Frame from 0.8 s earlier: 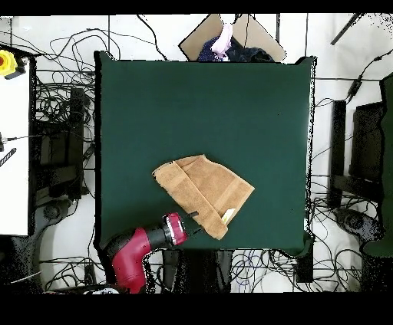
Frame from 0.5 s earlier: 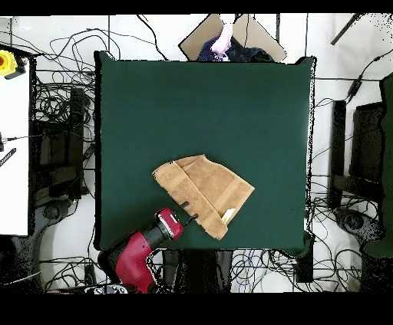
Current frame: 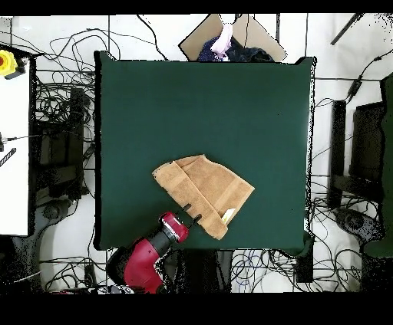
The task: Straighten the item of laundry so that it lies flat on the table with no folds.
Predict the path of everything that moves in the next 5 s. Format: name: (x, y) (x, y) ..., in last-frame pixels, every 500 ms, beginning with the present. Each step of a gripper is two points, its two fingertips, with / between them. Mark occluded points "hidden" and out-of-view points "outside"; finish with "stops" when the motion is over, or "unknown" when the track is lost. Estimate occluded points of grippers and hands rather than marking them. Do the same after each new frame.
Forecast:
gripper: (191, 206)/(199, 213) (190, 202)/(198, 209) (184, 202)/(193, 207) (171, 209)/(181, 212) (169, 207)/(179, 208) (154, 211)/(164, 212) (134, 209)/(144, 209) (124, 199)/(135, 197) (122, 183)/(134, 181) (146, 169)/(158, 167) (150, 165)/(161, 163)

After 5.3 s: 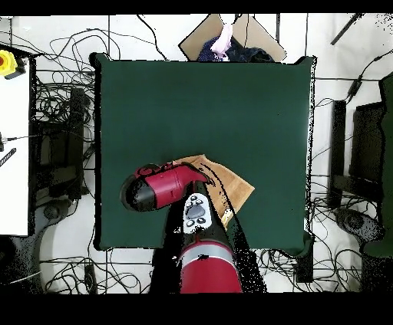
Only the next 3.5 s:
gripper: (155, 168)/(166, 166) (177, 168)/(188, 165) (180, 174)/(190, 171) (178, 176)/(188, 173) (182, 176)/(182, 176) (179, 187)/(179, 187) (162, 207)/(162, 207) (155, 208)/(164, 205)

